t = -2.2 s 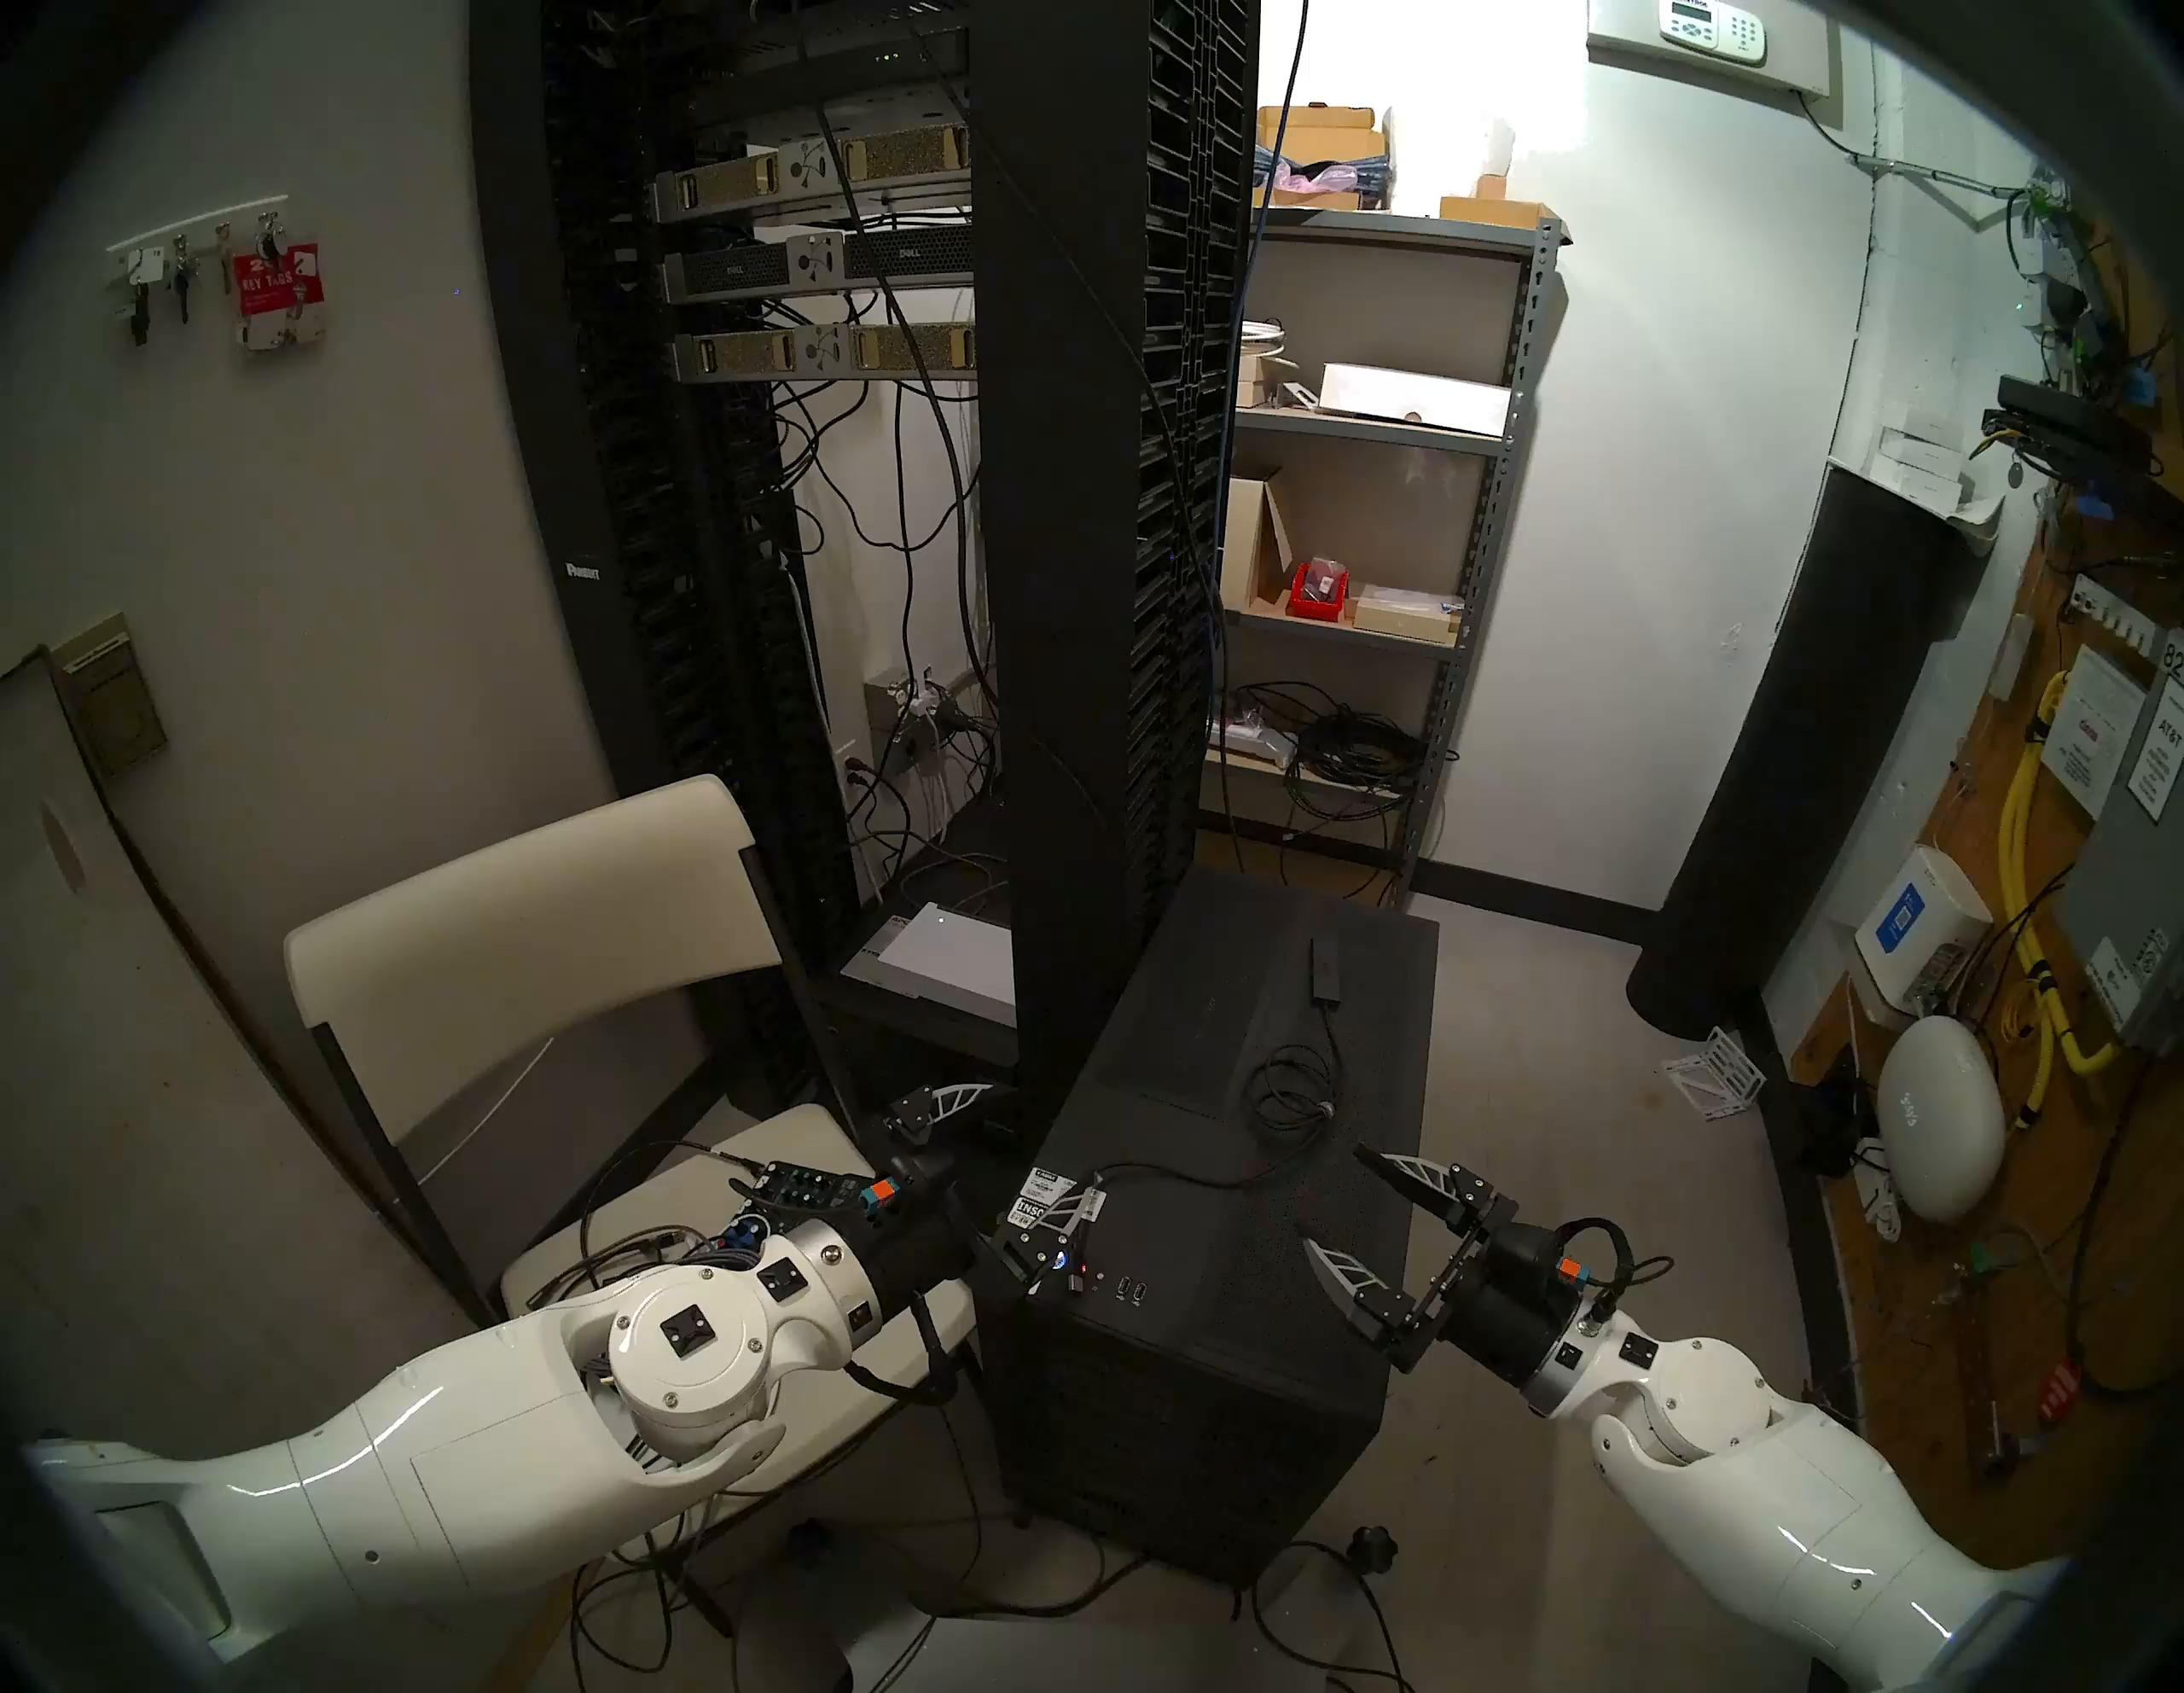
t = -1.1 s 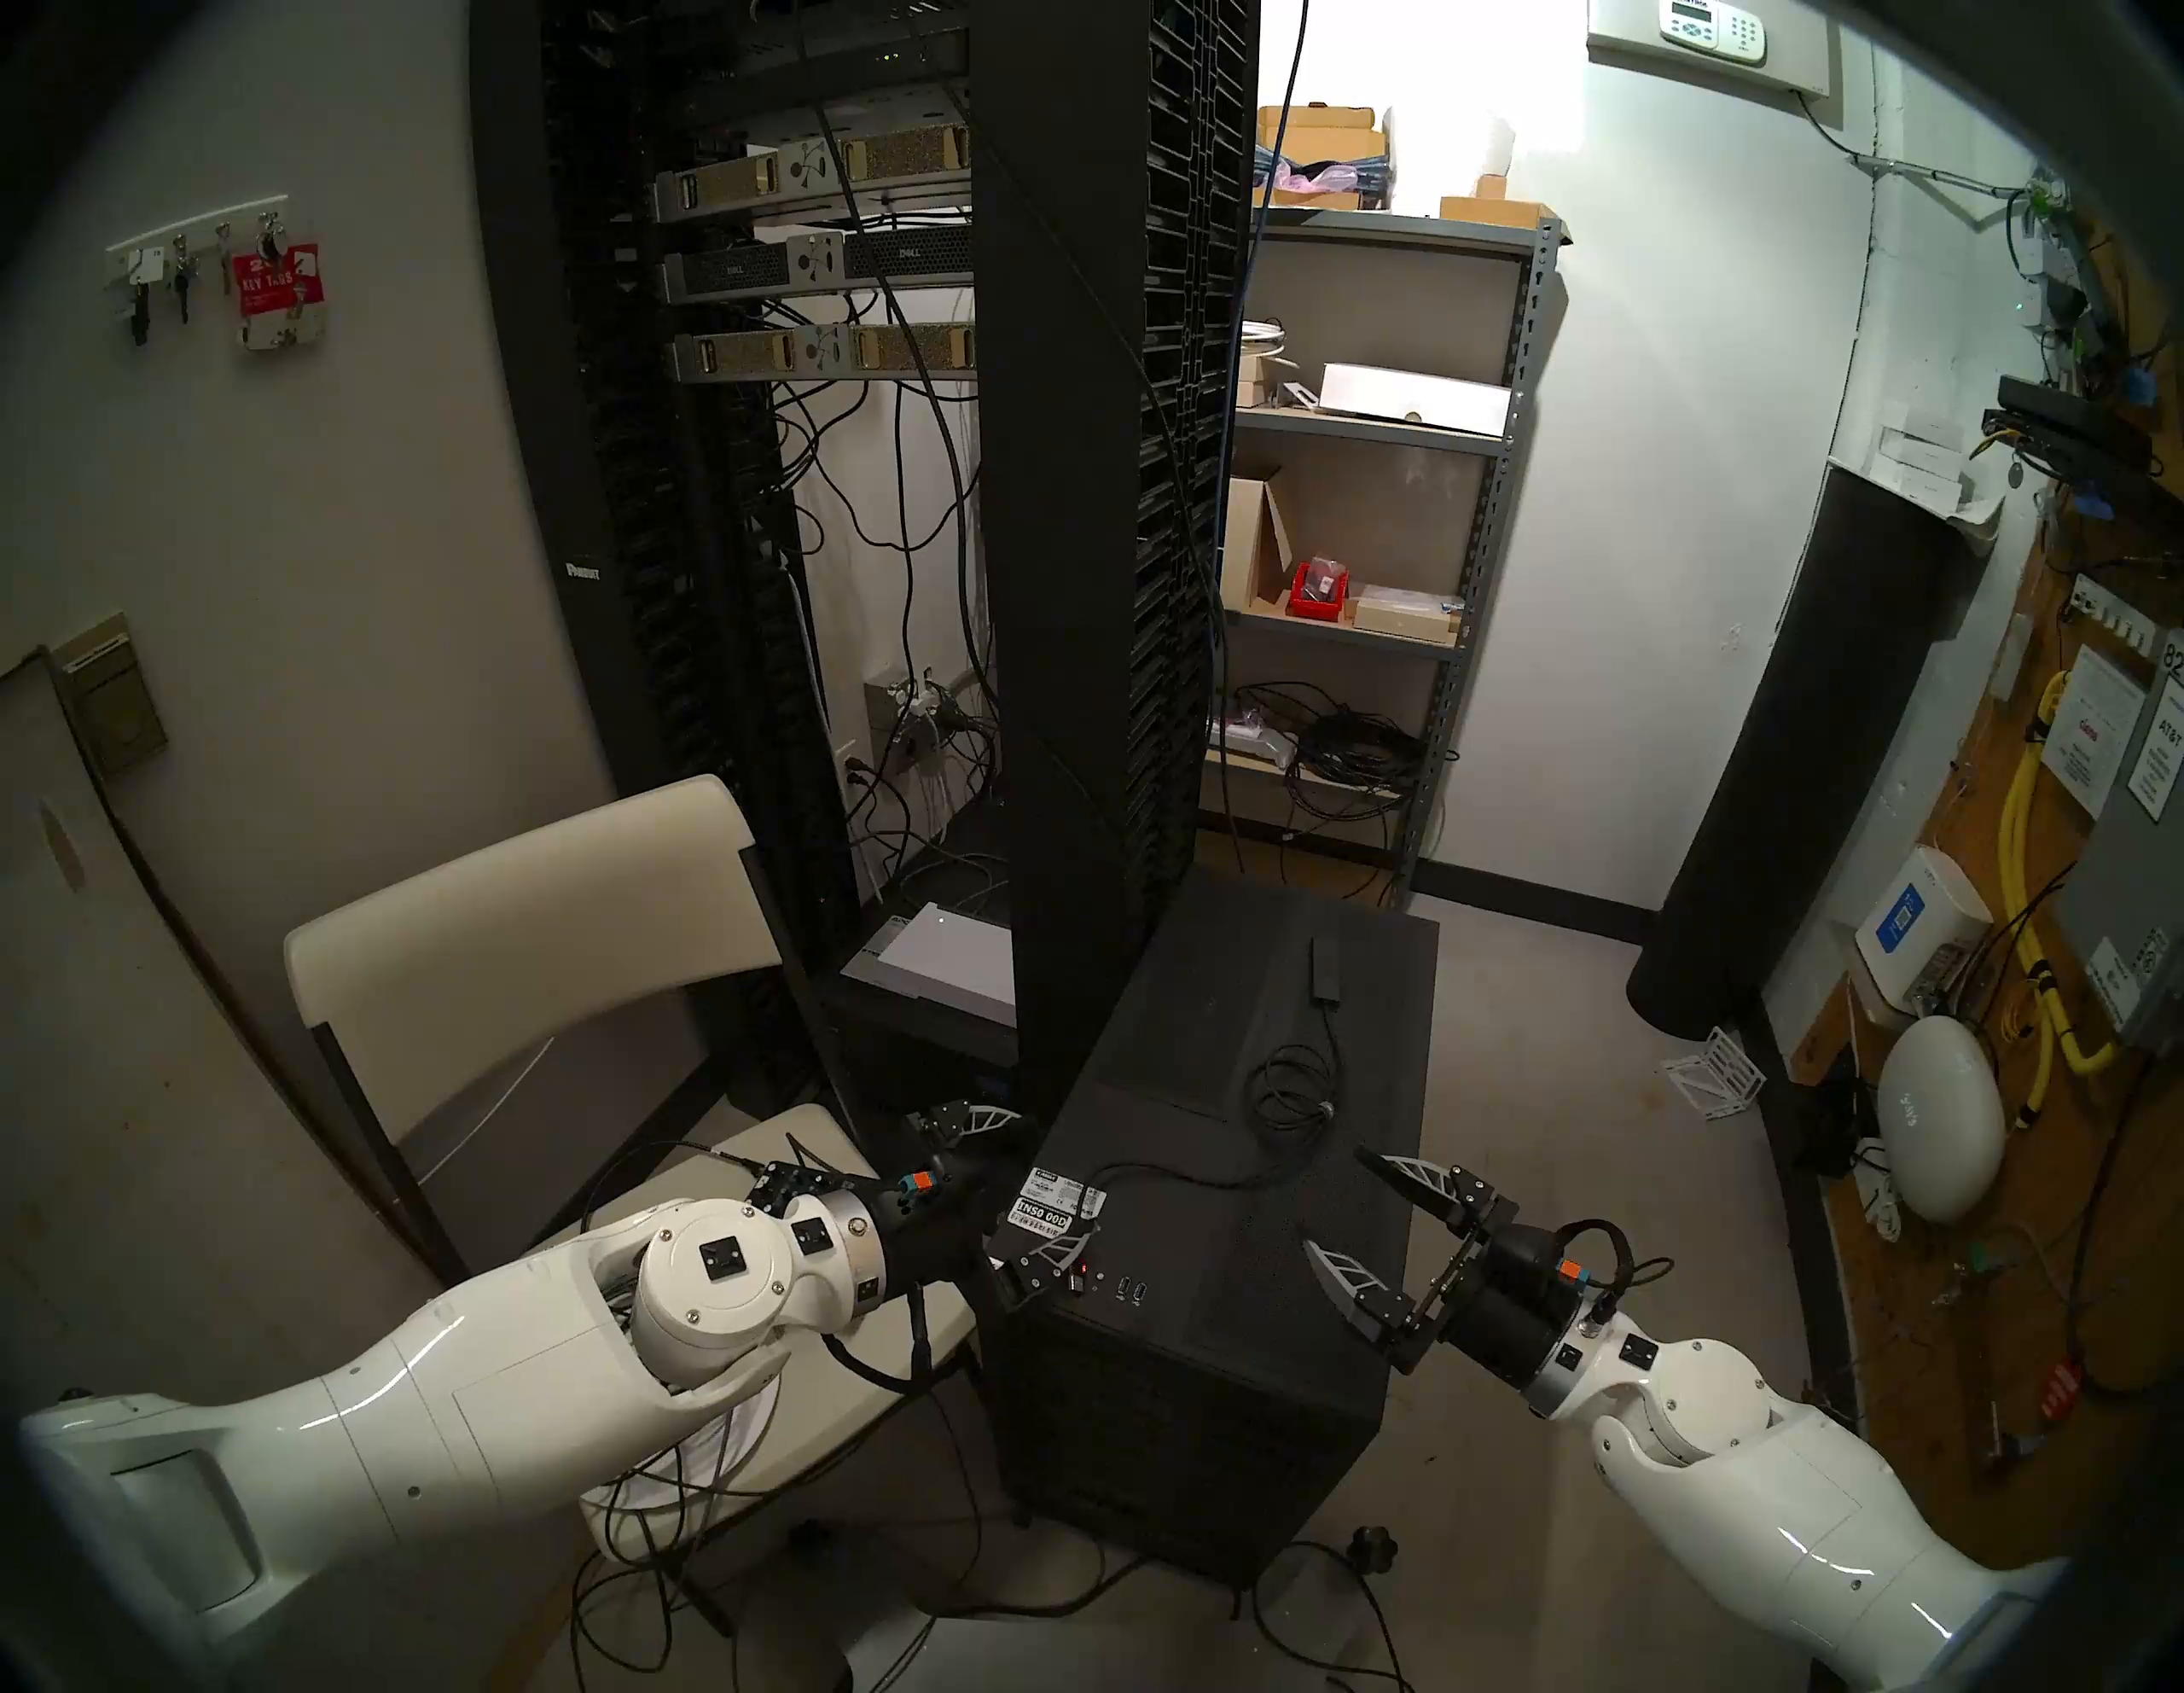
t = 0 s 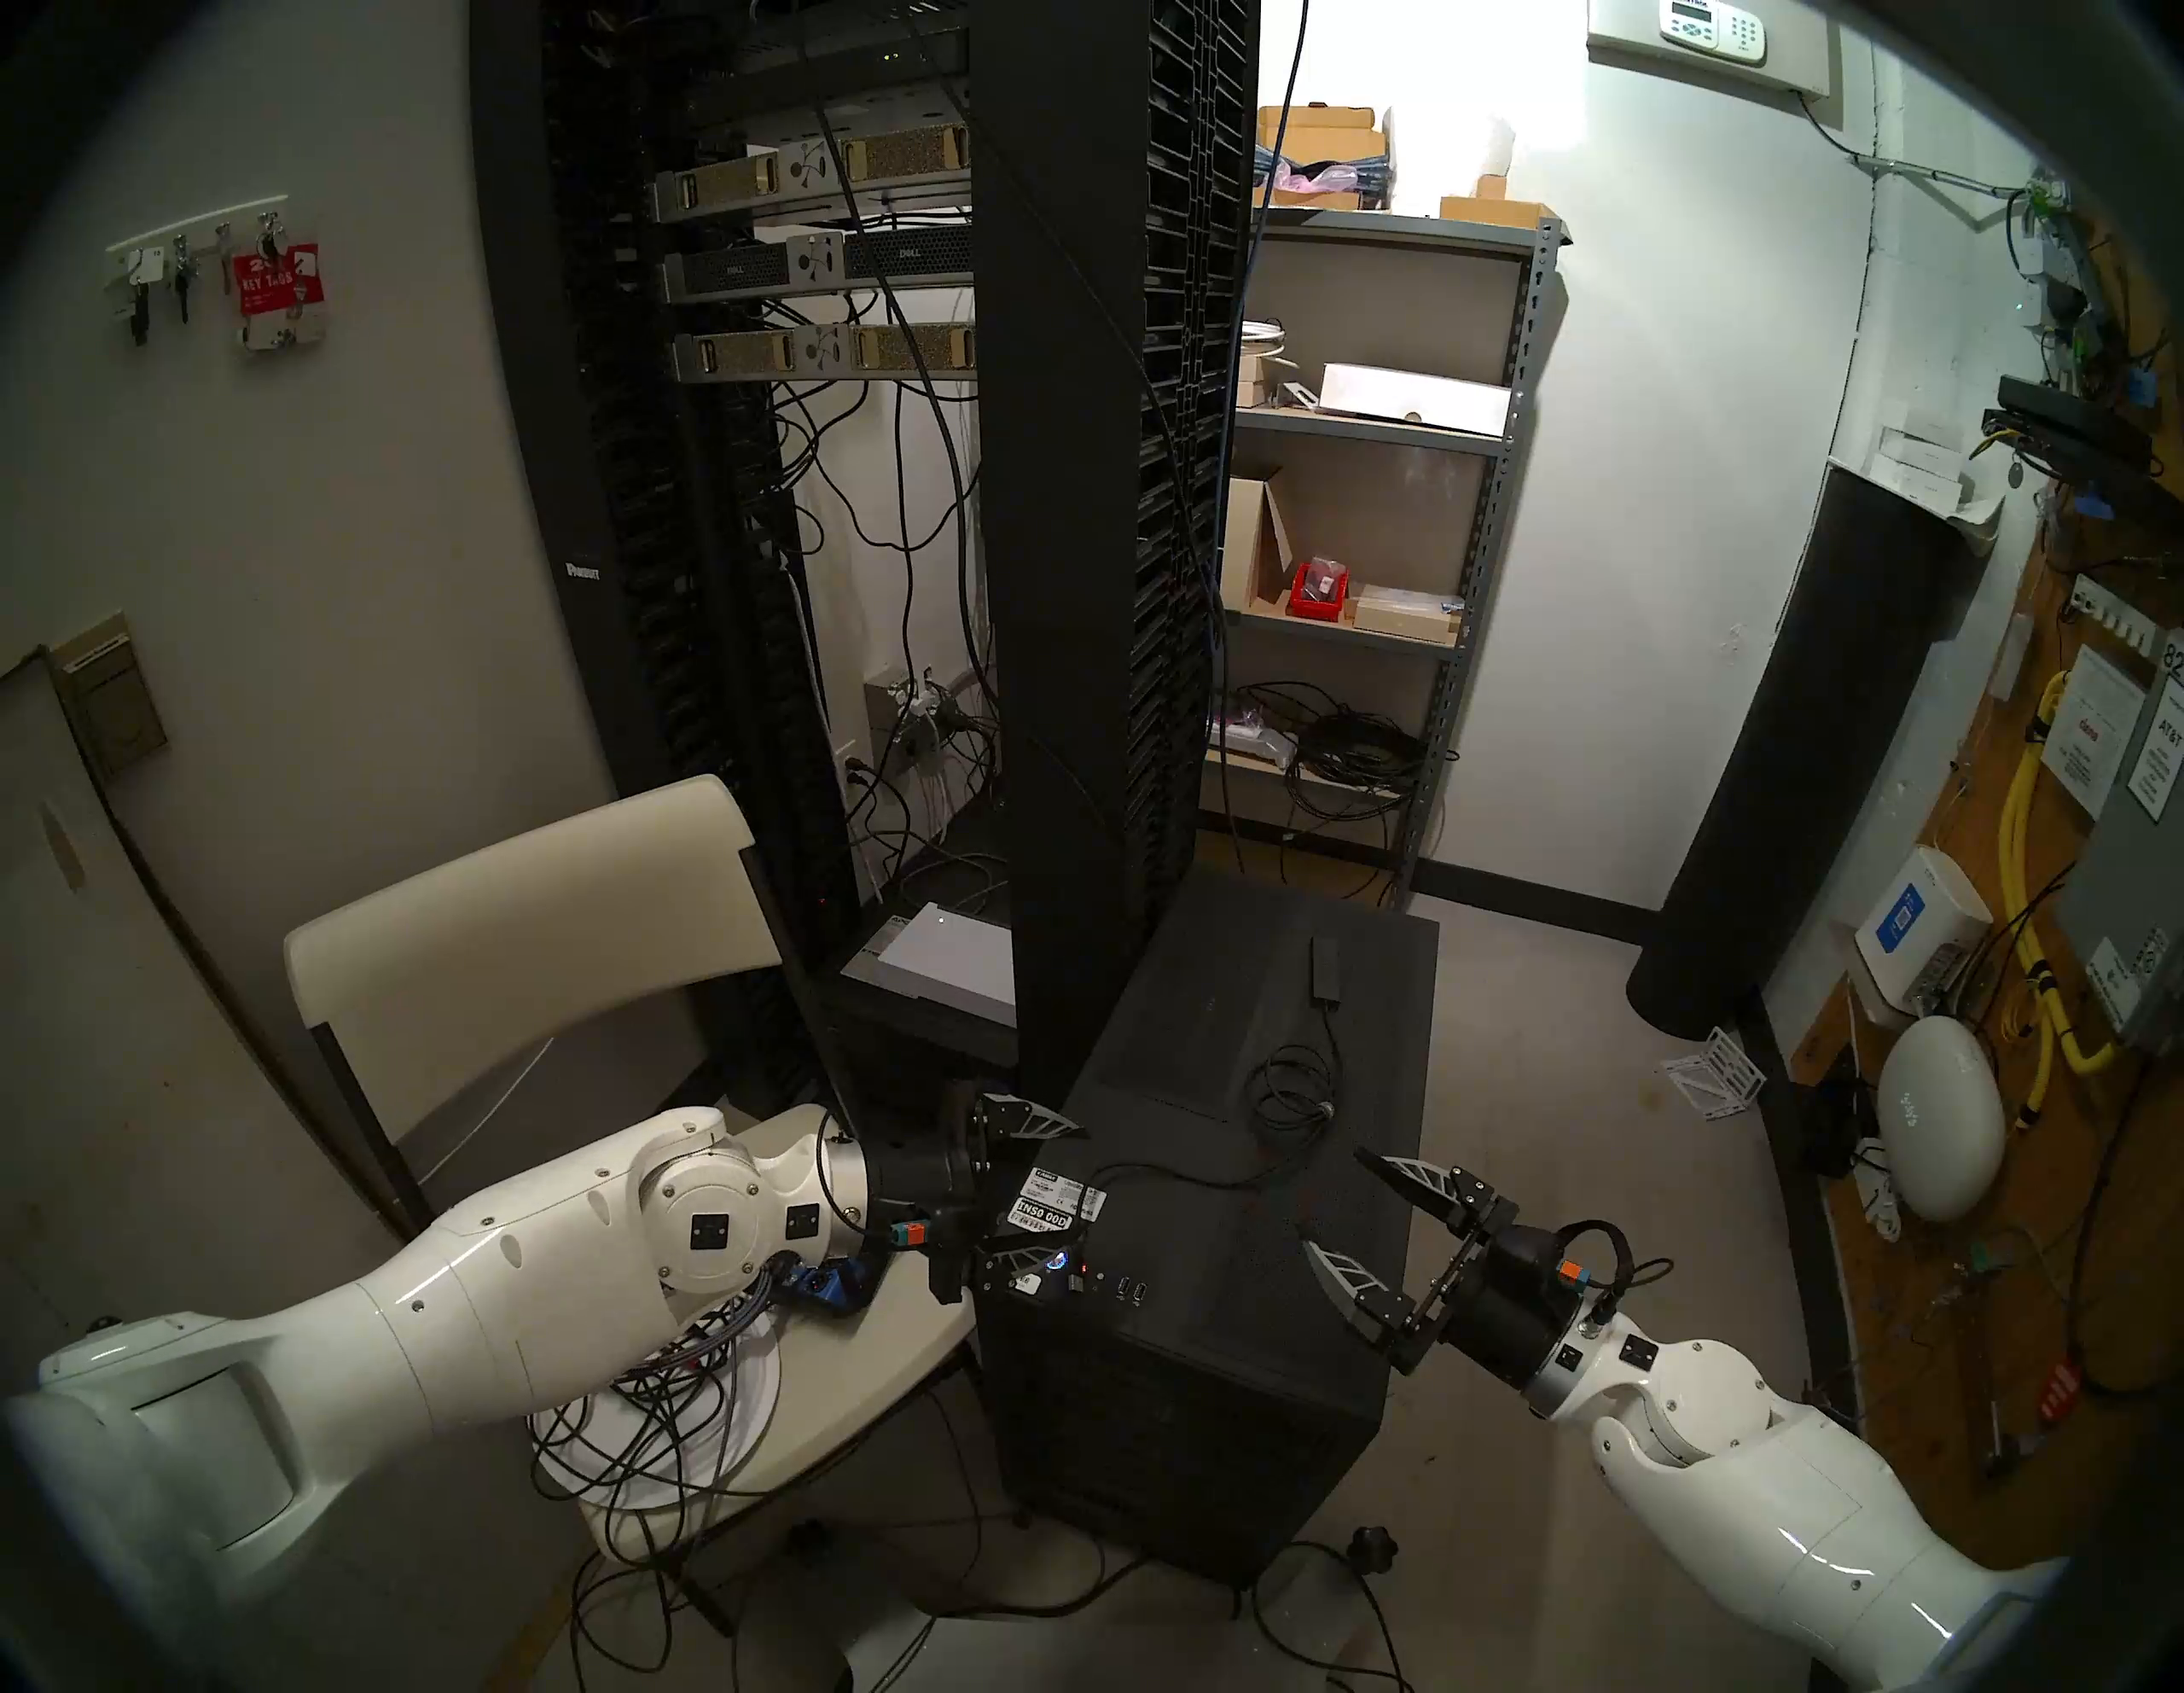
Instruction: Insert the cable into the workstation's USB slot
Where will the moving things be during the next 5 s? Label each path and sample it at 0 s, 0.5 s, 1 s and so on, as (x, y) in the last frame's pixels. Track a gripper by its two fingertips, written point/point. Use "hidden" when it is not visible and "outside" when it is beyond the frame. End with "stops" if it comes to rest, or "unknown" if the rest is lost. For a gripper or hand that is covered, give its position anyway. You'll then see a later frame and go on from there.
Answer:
robot's left gripper: (1086, 1132)/(1078, 1225) (1099, 1153)/(1077, 1221) (1113, 1185)/(1078, 1238) (1103, 1209)/(1071, 1238) (1107, 1208)/(1076, 1228) (1105, 1191)/(1075, 1210) (1070, 1193)/(1041, 1211) (1090, 1206)/(1059, 1223) stops

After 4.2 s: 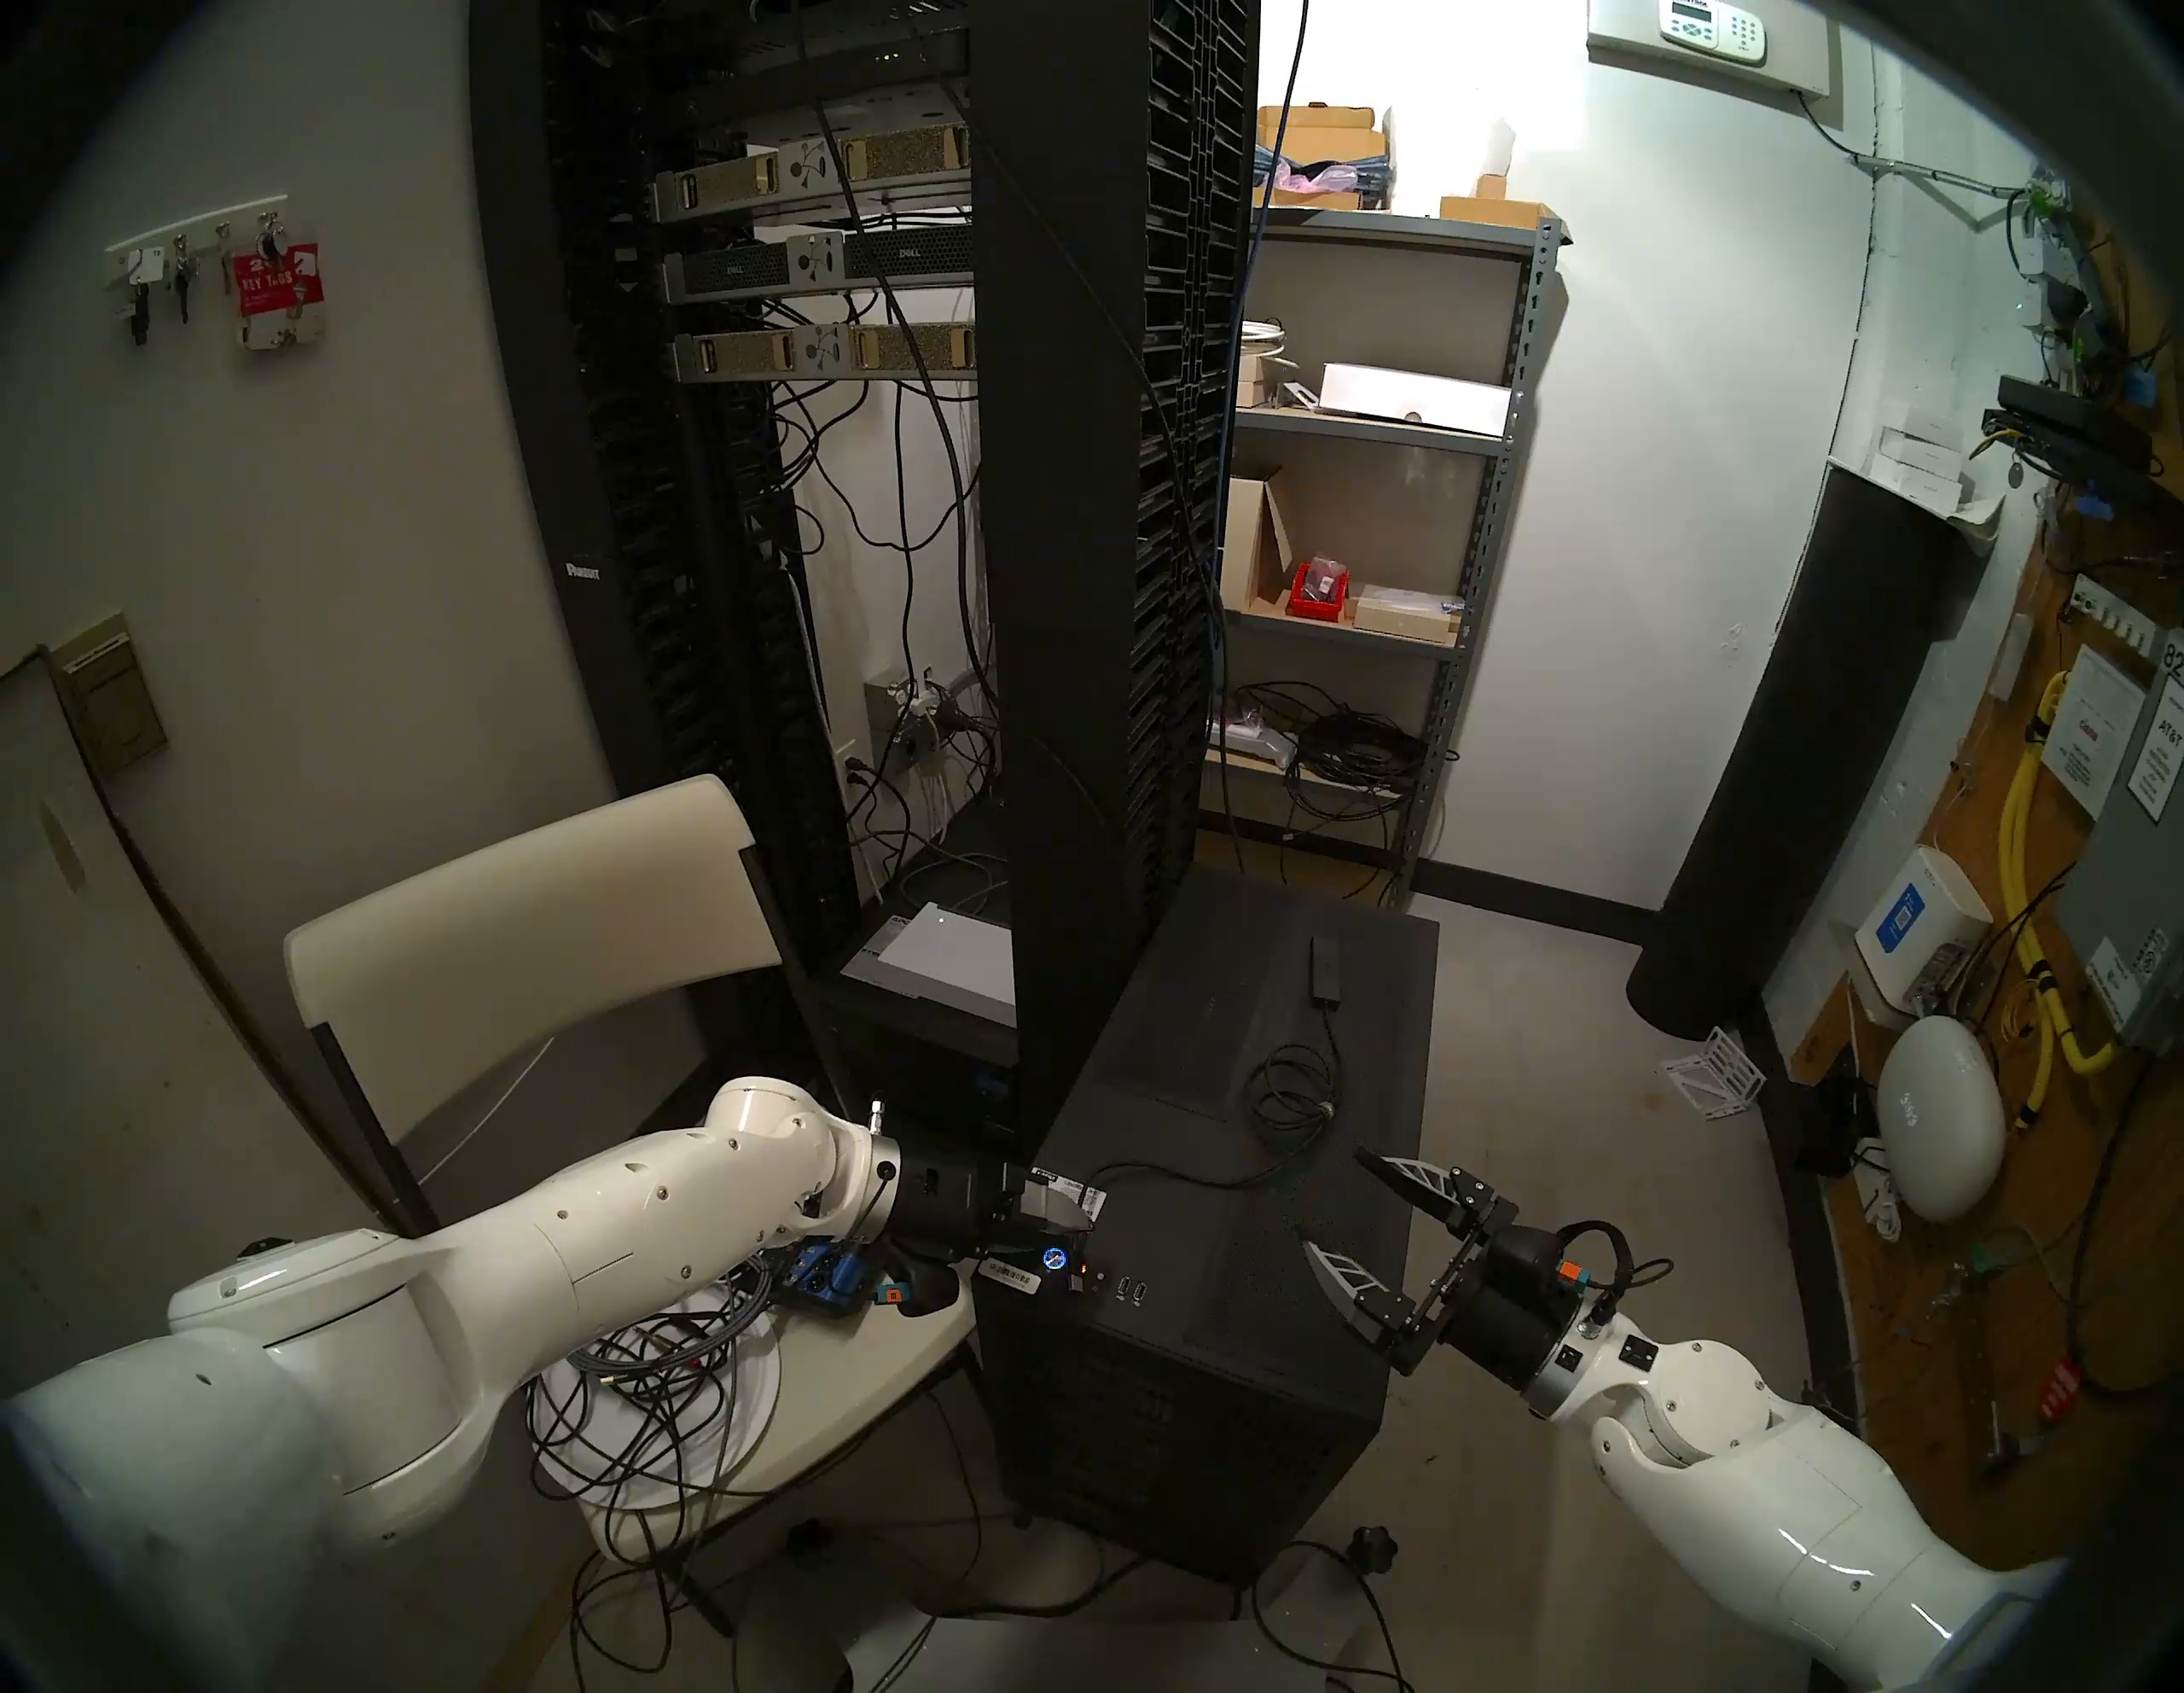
robot's left gripper: (1091, 1221)/(1060, 1237) (1095, 1221)/(1065, 1237) (1089, 1229)/(1071, 1240) (1091, 1246)/(1089, 1248) (1104, 1240)/(1102, 1243) (1094, 1234)/(1094, 1239) (1123, 1221)/(1123, 1227) (1137, 1198)/(1139, 1204) (1127, 1181)/(1130, 1186) (1110, 1185)/(1113, 1191) (1137, 1193)/(1139, 1199)

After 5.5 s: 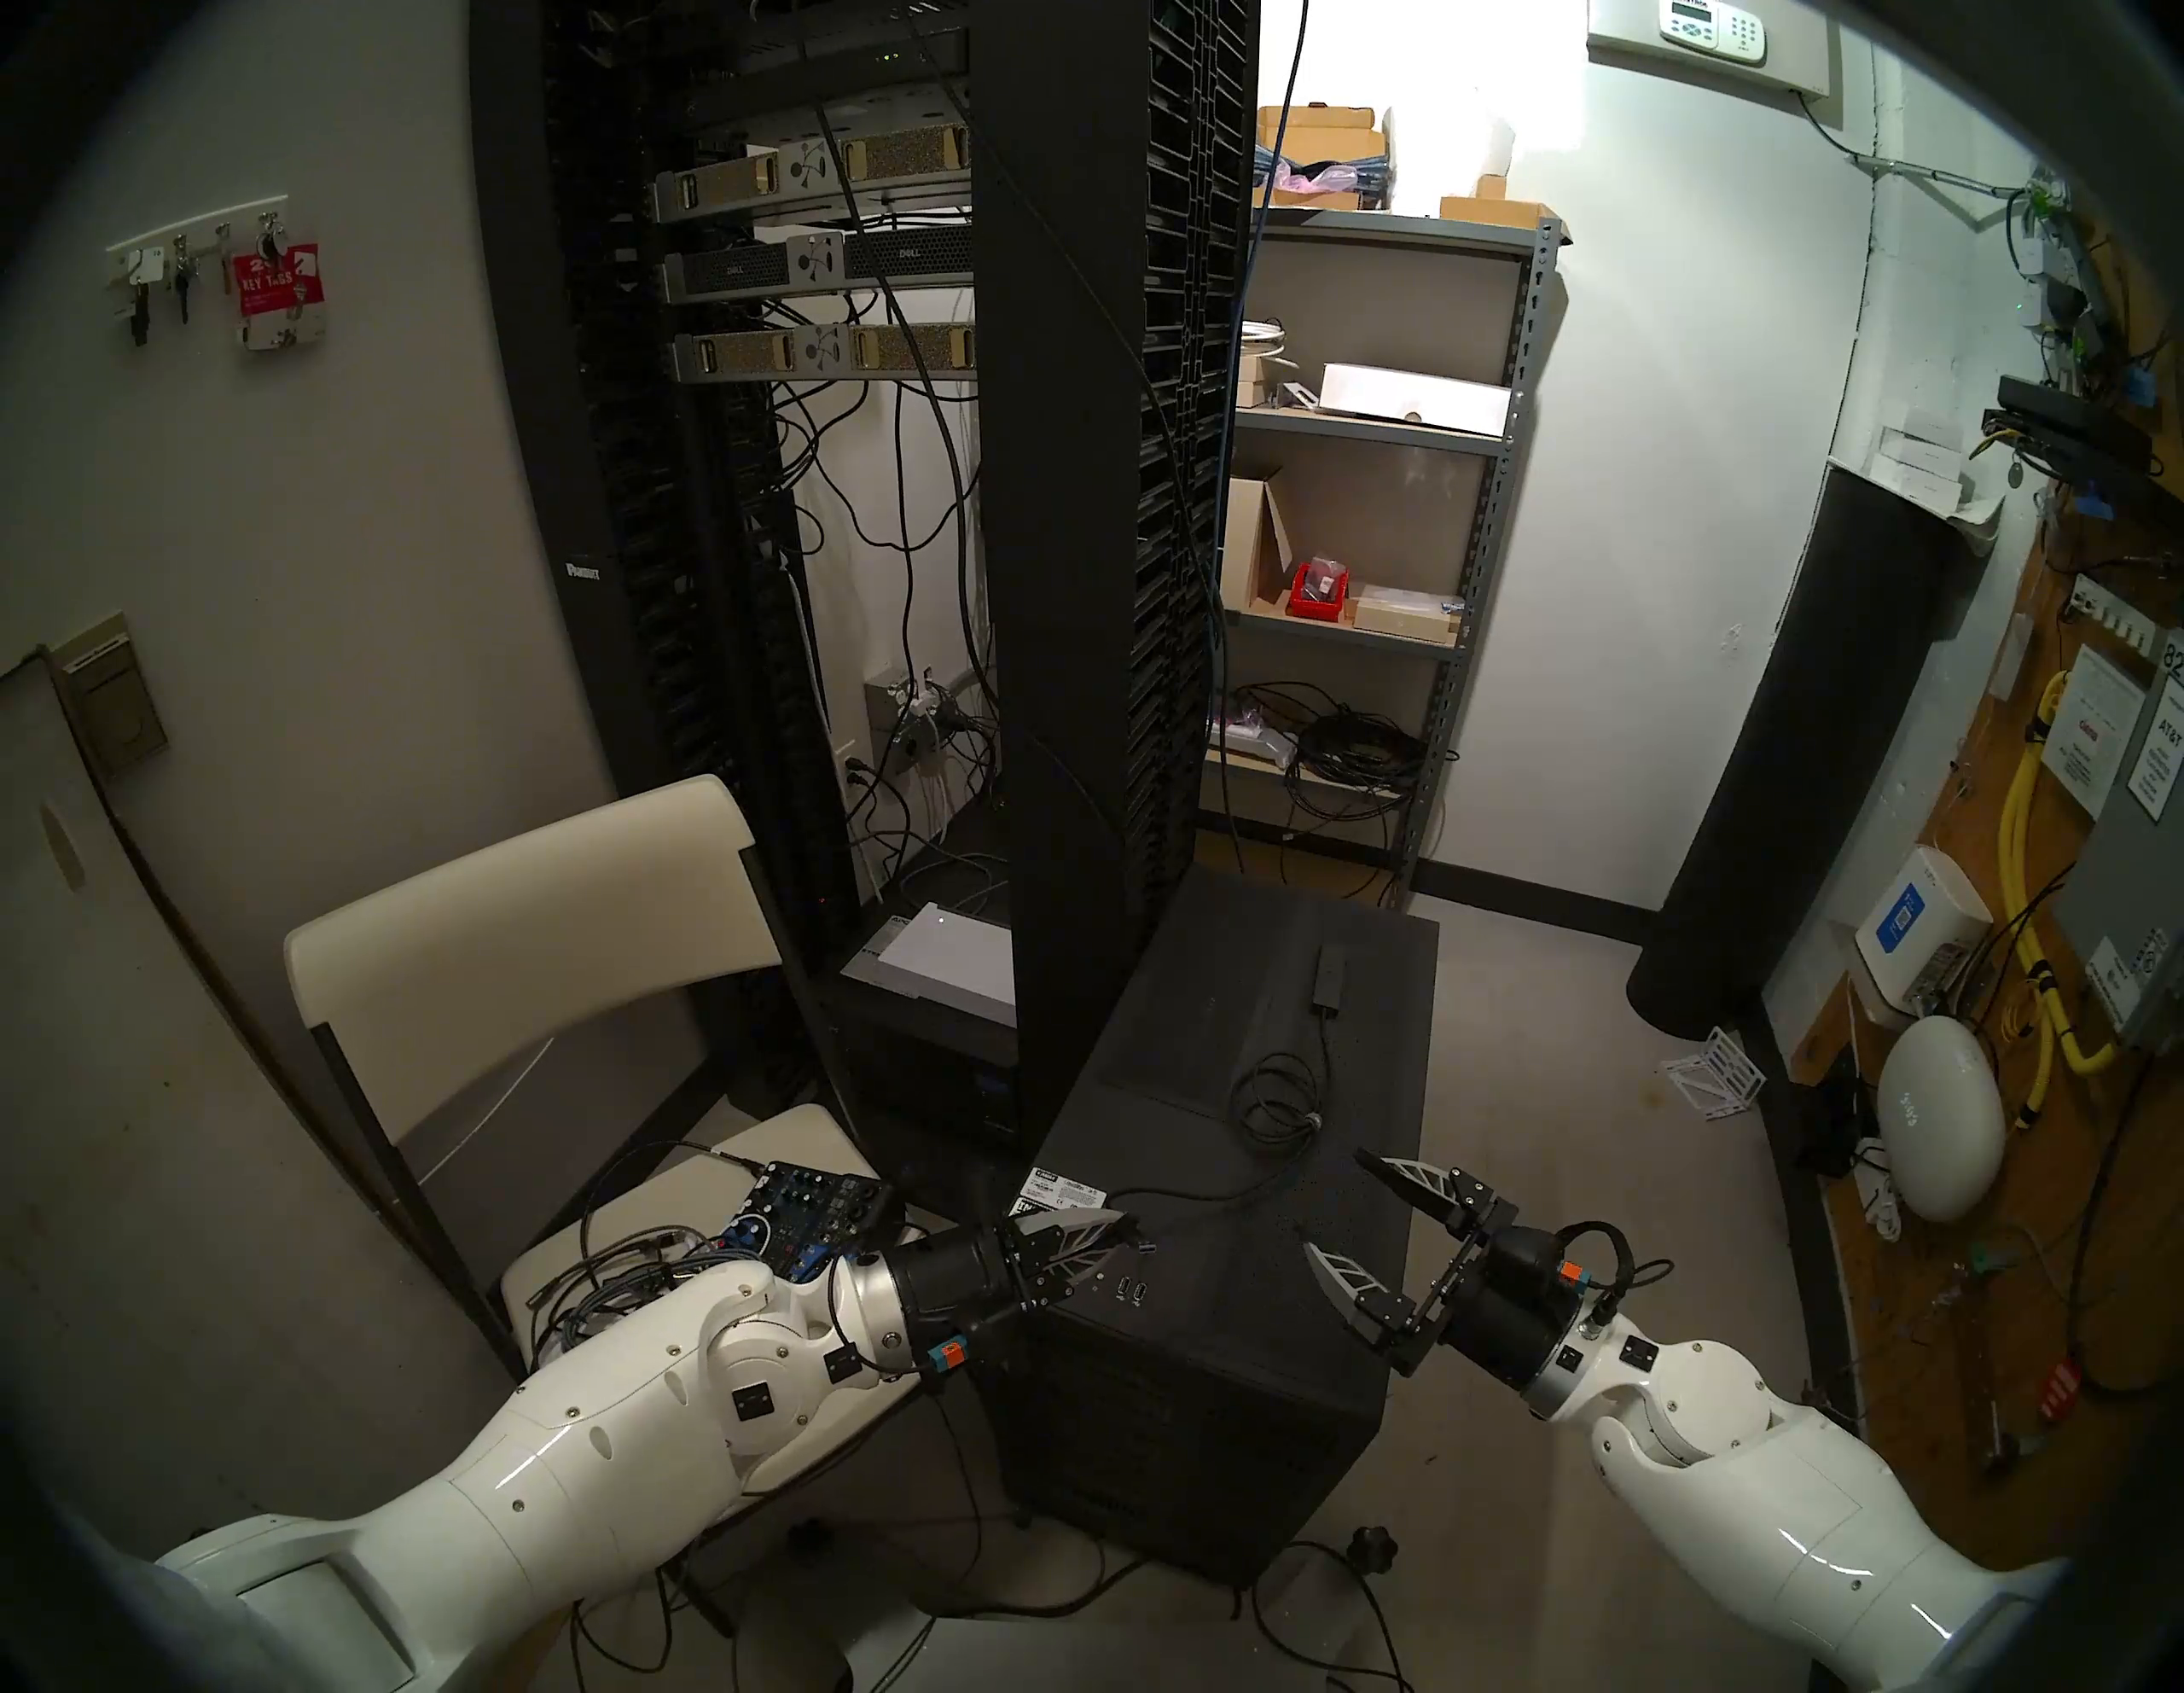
robot's left gripper: (1130, 1215)/(1130, 1221) (1153, 1195)/(1154, 1200) (1141, 1226)/(1141, 1230) (1140, 1213)/(1139, 1216) (1158, 1244)/(1156, 1247) (1163, 1282)/(1162, 1284) (1156, 1306)/(1156, 1307) (1164, 1294)/(1164, 1296) (1178, 1265)/(1178, 1269) (1177, 1245)/(1175, 1271) (1163, 1240)/(1164, 1264)
robot's right gripper: (1356, 1158)/(1299, 1225) (1338, 1158)/(1294, 1226) (1283, 1163)/(1248, 1229) (1253, 1197)/(1223, 1266) (1240, 1150)/(1211, 1226) (1216, 1137)/(1191, 1215) (1181, 1140)/(1172, 1178) (1167, 1130)/(1167, 1133) (1174, 1119)/(1173, 1122) (1189, 1128)/(1189, 1131) (1190, 1095)/(1189, 1098)

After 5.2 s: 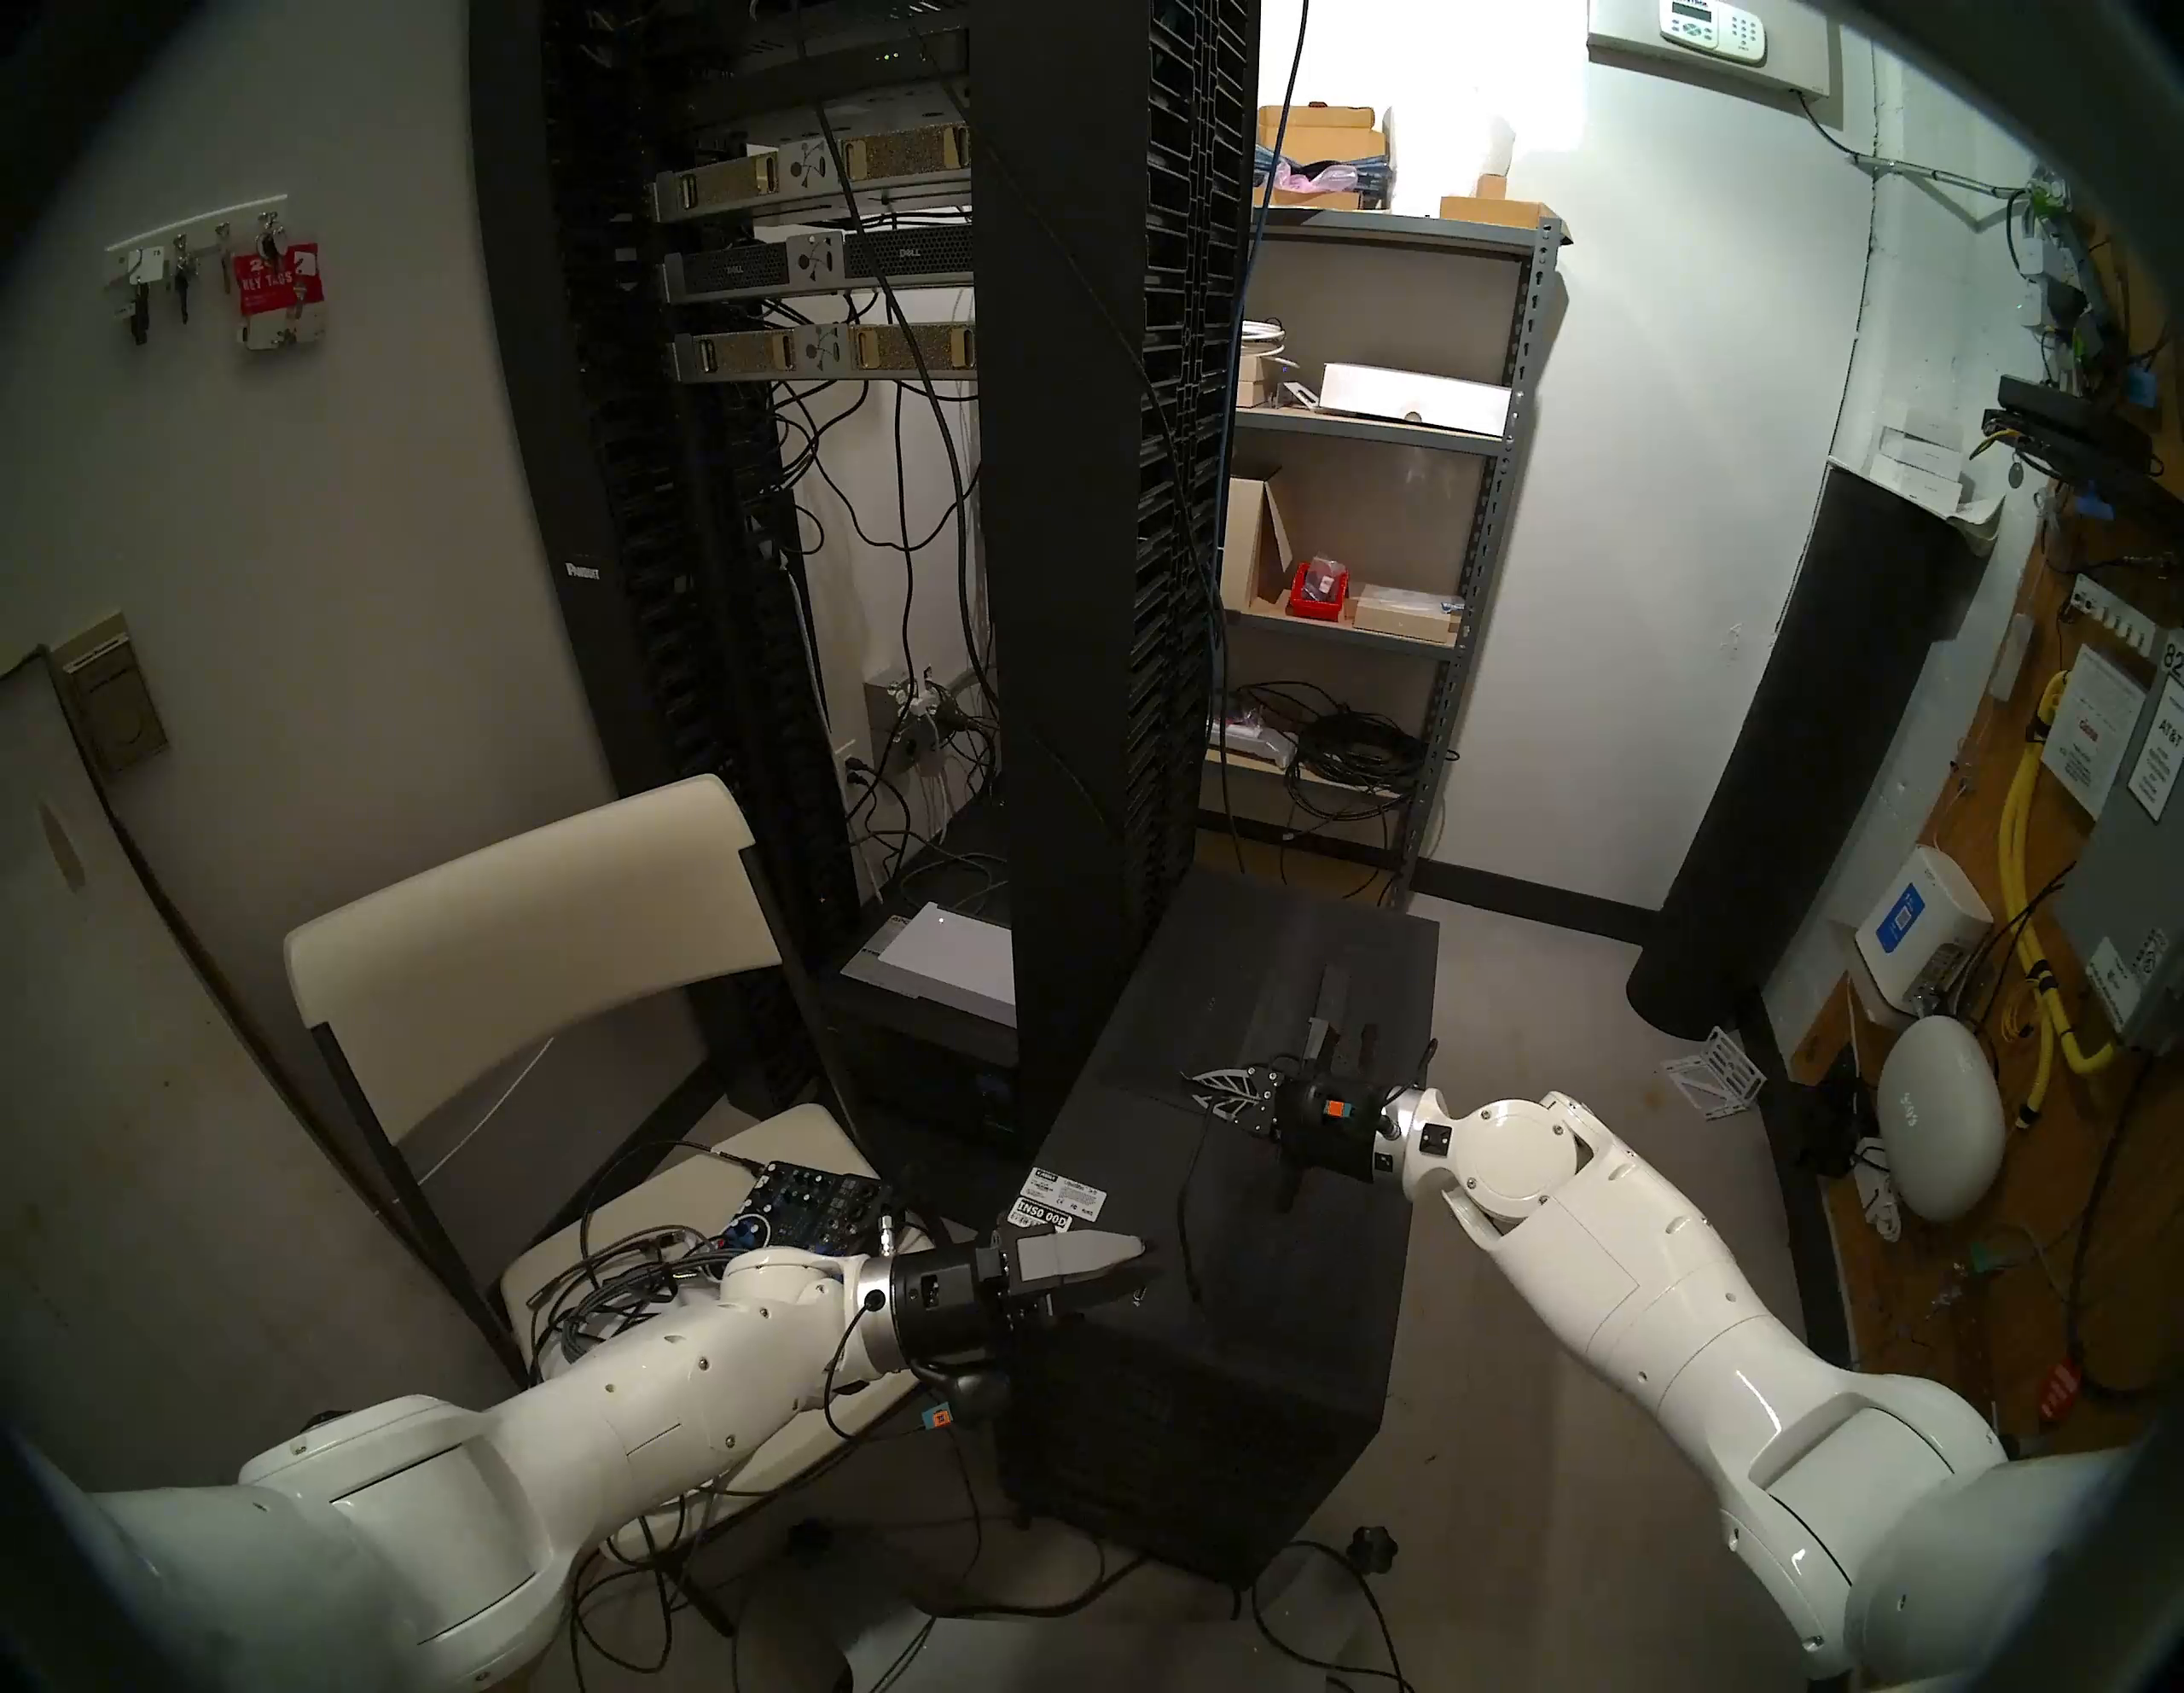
robot's left gripper: (1148, 1243)/(1152, 1268) (1158, 1255)/(1159, 1314) (1111, 1168)/(1132, 1249) (1067, 1156)/(1115, 1240) (1054, 1139)/(1119, 1224) (1042, 1122)/(1111, 1208) (1035, 1110)/(1107, 1199) (1036, 1119)/(1107, 1210) (1043, 1113)/(1117, 1206) (1037, 1120)/(1112, 1213) (1047, 1139)/(1122, 1229)
robot's right gripper: (1187, 1078)/(1186, 1081) (1176, 1061)/(1174, 1064) (1171, 1059)/(1170, 1062) (1166, 1058)/(1165, 1061) (1161, 1054)/(1160, 1057) stops

